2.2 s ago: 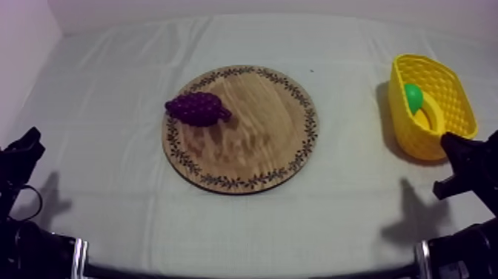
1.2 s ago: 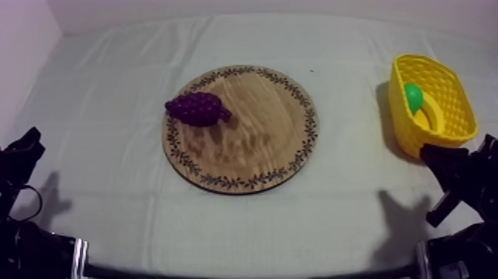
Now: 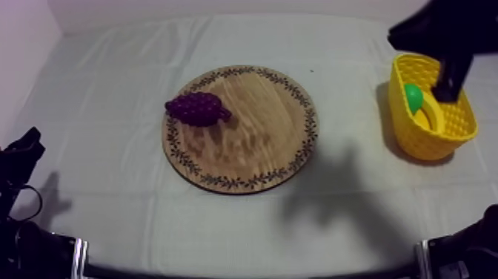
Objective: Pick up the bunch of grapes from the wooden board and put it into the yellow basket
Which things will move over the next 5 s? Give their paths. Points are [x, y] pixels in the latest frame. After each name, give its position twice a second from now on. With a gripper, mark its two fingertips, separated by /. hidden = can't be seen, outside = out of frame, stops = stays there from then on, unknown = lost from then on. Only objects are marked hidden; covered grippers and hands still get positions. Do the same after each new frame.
purple grape bunch: [198, 109] [198, 109] [198, 109] [198, 109] [198, 109] [198, 109] [198, 109] [198, 109] [199, 106] [201, 96] [202, 79]
robot's right gripper: [403, 41]/[403, 41] outside [218, 21]/[218, 21] [200, 38]/[208, 18] [201, 66]/[221, 14] [205, 104]/[219, 57] [202, 120]/[213, 76] [199, 124]/[210, 82] [201, 124]/[208, 92] [203, 113]/[211, 84] [205, 98]/[214, 68]

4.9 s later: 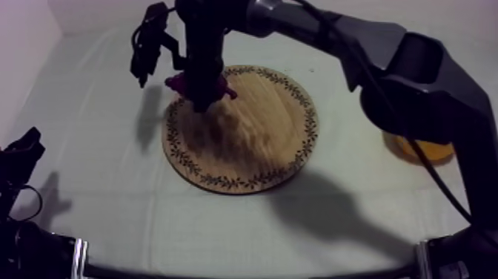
purple grape bunch: [200, 87] [209, 50] [272, 32] [366, 34] [428, 54] [445, 73] [436, 95] [428, 114] stops
robot's right gripper: [204, 103]/[212, 73] [211, 70]/[223, 35] [266, 53]/[284, 23] [361, 47]/[384, 30] [425, 69]/[449, 57] [433, 85]/[457, 76] [420, 103]/[450, 94] [422, 97]/[458, 86] [440, 93]/[458, 86] [445, 108]/[447, 108] [439, 134]/[439, 134]

